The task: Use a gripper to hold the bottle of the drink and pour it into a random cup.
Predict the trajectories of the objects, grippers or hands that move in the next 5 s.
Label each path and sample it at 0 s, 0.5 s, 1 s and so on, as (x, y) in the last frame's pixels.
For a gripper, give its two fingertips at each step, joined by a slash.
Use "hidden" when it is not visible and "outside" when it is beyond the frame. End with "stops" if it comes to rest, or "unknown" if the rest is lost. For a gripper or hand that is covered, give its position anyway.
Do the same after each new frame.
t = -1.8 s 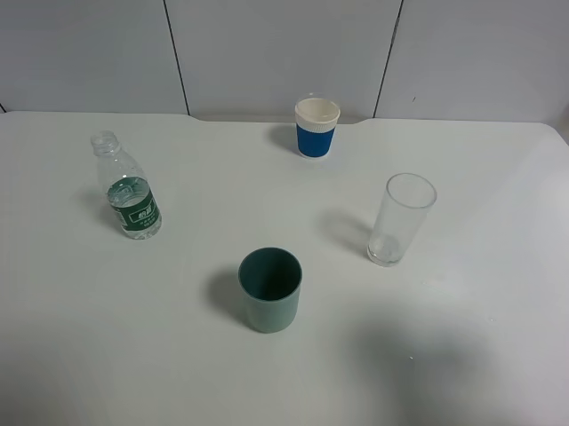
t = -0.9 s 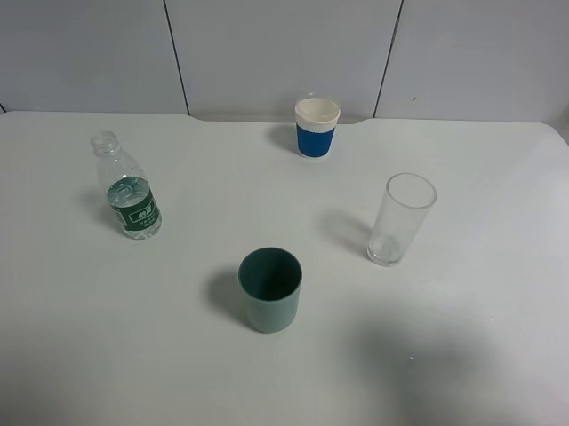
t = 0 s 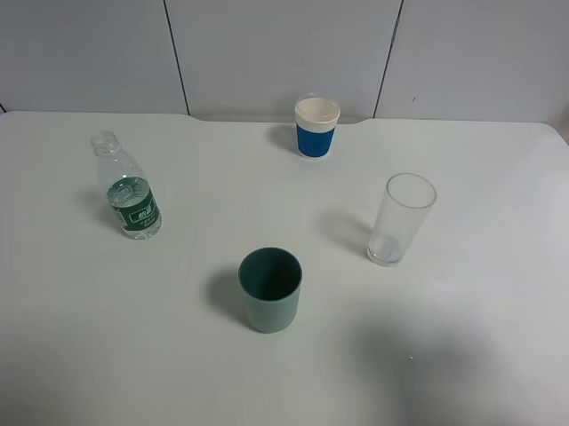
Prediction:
black robot gripper: outside outside outside outside outside outside (49, 219)/(2, 166) (79, 217)/(32, 164) (110, 220)/(64, 167) (119, 228)/(74, 176) (114, 231)/(72, 179)

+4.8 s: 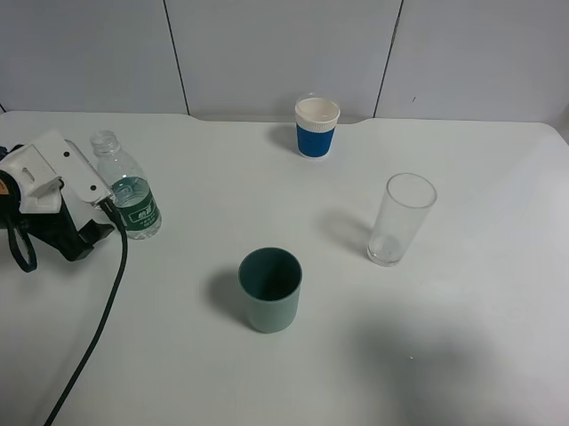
black robot gripper: (115, 227)/(71, 177) (113, 236)/(72, 184) (120, 234)/(81, 183) (153, 209)/(114, 168) (174, 218)/(141, 182) (165, 198)/(125, 167) (162, 189)/(119, 163) (167, 192)/(124, 165) (170, 198)/(128, 164) (169, 202)/(137, 168) (165, 198)/(142, 173)

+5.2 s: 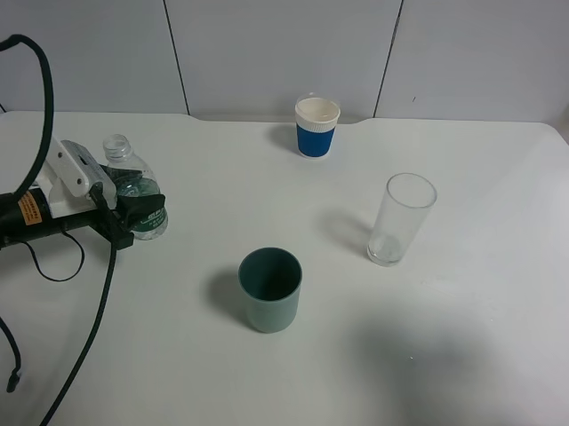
clear plastic bottle with green label: (136, 189) (125, 177) (115, 159) (111, 142) (119, 147) (129, 156) (144, 162) (154, 165) (148, 160) (126, 145) (122, 138)
black robot gripper: (165, 198)/(142, 173) (155, 185)/(130, 159) (146, 169)/(119, 141) (143, 157)/(113, 127) (149, 164)/(119, 132) (157, 176)/(127, 135) (171, 181)/(143, 135) (182, 185)/(154, 136) (177, 182)/(149, 133) (153, 167)/(126, 119) (148, 159)/(122, 107)

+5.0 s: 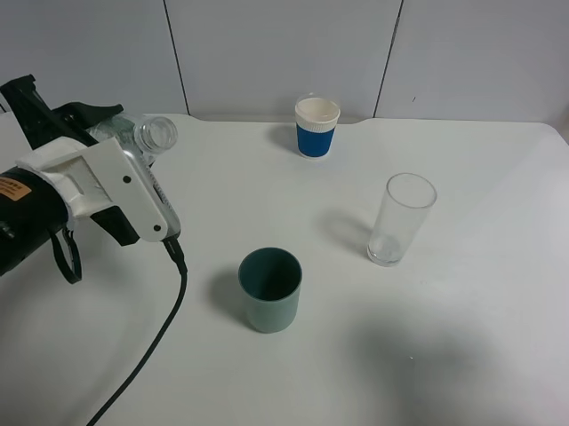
clear plastic bottle with green label: (123, 138) (140, 160) (161, 178) (167, 180) (173, 183) (180, 186) (180, 201) (186, 205) (188, 216) (193, 220) (195, 221)
black robot gripper: (148, 159)/(123, 107) (154, 182)/(135, 129) (169, 195)/(155, 142) (175, 197)/(162, 145) (180, 199)/(169, 147) (185, 201)/(176, 151) (189, 215)/(188, 169) (196, 217)/(196, 173) (196, 227)/(200, 184) (198, 231)/(206, 190) (198, 232)/(210, 191)

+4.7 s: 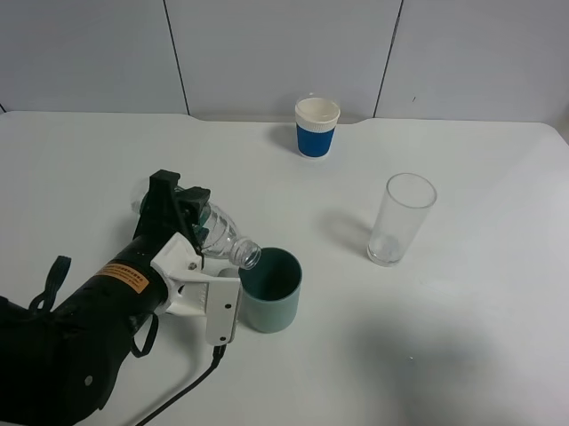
clear plastic bottle with green label: (195, 221) (195, 221) (195, 220) (194, 219) (193, 218) (193, 217) (193, 216) (193, 215) (194, 210) stops
black robot gripper: (199, 233)/(209, 192) (198, 232)/(210, 191) (196, 232)/(212, 190) (195, 231)/(213, 189) (194, 229)/(213, 188) (193, 228)/(213, 187) (193, 228)/(214, 187) (192, 226)/(215, 187) (193, 221)/(216, 182) stops

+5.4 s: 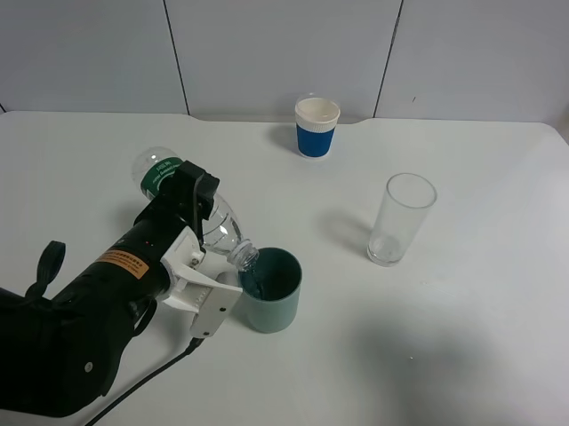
clear plastic bottle with green label: (195, 207) (195, 207) (194, 207) (194, 206) (193, 204) (193, 202) (191, 195) (190, 192) (190, 191) stops
black robot gripper: (191, 218)/(219, 180) (191, 218)/(219, 180) (190, 217)/(220, 181) (188, 216)/(221, 182) (187, 215)/(222, 182) (186, 213)/(222, 180) (183, 205)/(221, 172) (181, 201)/(222, 171) (181, 200)/(225, 171) stops

